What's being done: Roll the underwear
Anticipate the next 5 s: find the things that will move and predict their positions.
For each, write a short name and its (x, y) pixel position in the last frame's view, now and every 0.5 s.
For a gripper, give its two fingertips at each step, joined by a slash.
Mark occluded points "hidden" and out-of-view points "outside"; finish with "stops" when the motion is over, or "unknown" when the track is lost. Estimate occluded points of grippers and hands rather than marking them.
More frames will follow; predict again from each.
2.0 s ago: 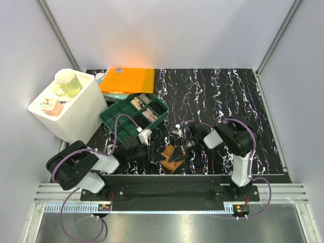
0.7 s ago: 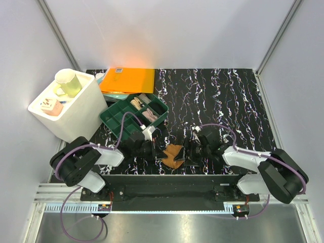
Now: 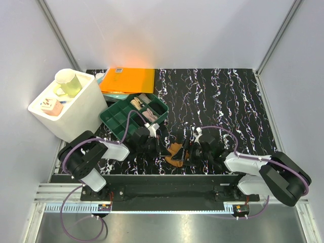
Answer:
orange-brown underwear: (176, 154) (176, 155) (175, 154) (174, 154) (174, 154) (173, 155) (172, 156) (170, 159) stops
robot's left gripper: (170, 155)/(170, 155) (170, 155)/(170, 155) (163, 156)/(170, 154) (163, 154)/(170, 153) (162, 151)/(170, 150) (168, 151)/(168, 151) (166, 152)/(166, 152) (166, 155)/(166, 155) (164, 155)/(165, 155) (156, 151)/(165, 151) (151, 157)/(161, 156)
robot's right gripper: (172, 159)/(181, 163) (177, 159)/(181, 161) (177, 160)/(177, 160) (177, 160)/(177, 160) (177, 160)/(177, 160) (176, 160)/(177, 160) (174, 155)/(183, 154) (164, 168)/(172, 161) (167, 164)/(167, 164) (171, 162)/(171, 162) (168, 162)/(168, 162)

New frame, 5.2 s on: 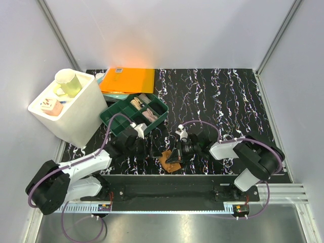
orange-brown underwear: (170, 161) (170, 161) (169, 160) (168, 160) (167, 161) (166, 163) (166, 163) (167, 152) (161, 123) (142, 124) (134, 126)
robot's left gripper: (152, 156)/(162, 155) (157, 156)/(163, 155) (162, 153)/(162, 153) (160, 154)/(160, 154) (160, 155)/(160, 155) (160, 155)/(160, 155) (159, 156)/(159, 156) (151, 129)/(166, 128) (103, 114)/(119, 108) (91, 119)/(108, 112) (93, 120)/(109, 113)
robot's right gripper: (167, 162)/(167, 162) (166, 161)/(166, 161) (165, 156)/(171, 157) (172, 155)/(182, 158) (164, 158)/(174, 159) (160, 160)/(171, 159) (165, 163)/(165, 163) (175, 153)/(175, 153) (161, 119)/(161, 119) (138, 118)/(138, 118) (137, 127)/(137, 127)

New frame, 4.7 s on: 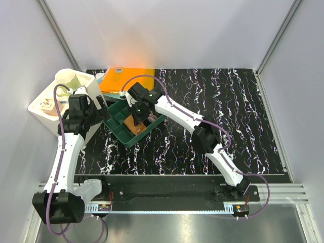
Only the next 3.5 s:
robot's right gripper: (138, 124)/(138, 124) (137, 128)/(137, 128) (136, 130)/(136, 130) (134, 132)/(137, 130) (131, 133)/(138, 127) (131, 128)/(138, 123) (136, 129)/(137, 128) (134, 131)/(139, 127)

